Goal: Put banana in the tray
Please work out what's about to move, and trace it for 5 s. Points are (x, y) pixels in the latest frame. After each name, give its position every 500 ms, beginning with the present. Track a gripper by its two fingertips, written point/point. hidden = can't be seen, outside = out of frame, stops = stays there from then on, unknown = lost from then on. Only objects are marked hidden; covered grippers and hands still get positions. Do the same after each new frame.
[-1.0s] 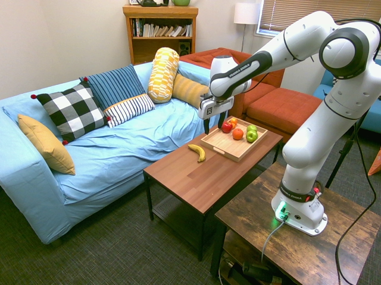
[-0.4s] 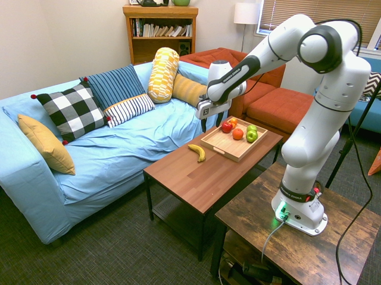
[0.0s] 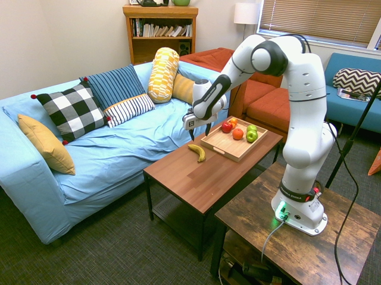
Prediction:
yellow banana: (199, 152) (199, 152) (199, 152) (199, 152) (198, 152) (198, 152) (198, 142) (223, 128) (233, 136) (232, 142) (232, 143)
robot gripper: (193, 141)/(207, 135) (194, 148)/(207, 143) (196, 152)/(209, 147) (197, 154)/(208, 150) (196, 155)/(205, 151) (197, 156)/(202, 152) (198, 146)/(202, 143) (223, 131)/(228, 128) (233, 139)/(237, 137) (231, 144)/(236, 142) (228, 141)/(237, 138)

